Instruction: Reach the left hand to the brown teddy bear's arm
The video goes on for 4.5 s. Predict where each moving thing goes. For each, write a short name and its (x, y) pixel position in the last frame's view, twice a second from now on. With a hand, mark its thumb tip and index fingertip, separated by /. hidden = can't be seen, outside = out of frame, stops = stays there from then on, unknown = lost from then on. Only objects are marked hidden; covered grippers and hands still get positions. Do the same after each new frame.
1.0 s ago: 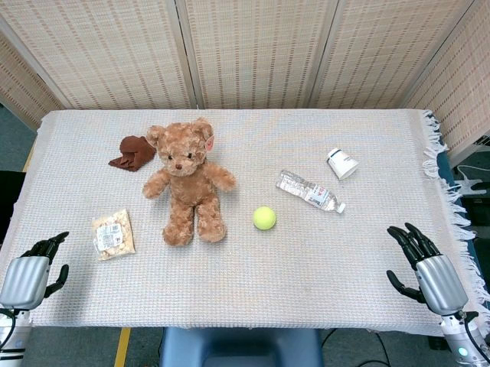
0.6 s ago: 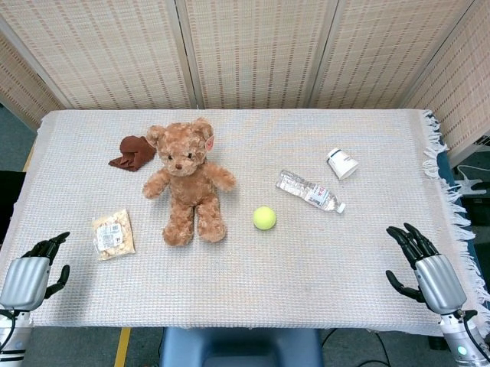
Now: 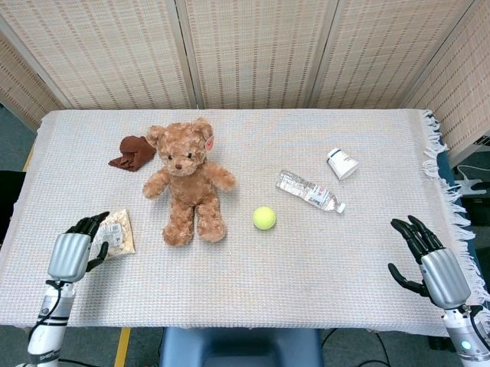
left robot hand: (106, 242)/(109, 213) (136, 219)/(137, 190) (144, 210)/(142, 181) (158, 207)/(156, 181) (162, 203)/(159, 179) (158, 197)/(153, 180) (155, 196)/(151, 183) (155, 195)/(152, 185) (155, 196)/(152, 187) (155, 200)/(153, 190)
right robot hand: (390, 265)/(391, 222) (387, 267)/(388, 223) (385, 269)/(384, 226) (385, 270)/(384, 227) (386, 270)/(385, 226) (384, 270)/(382, 227) stops

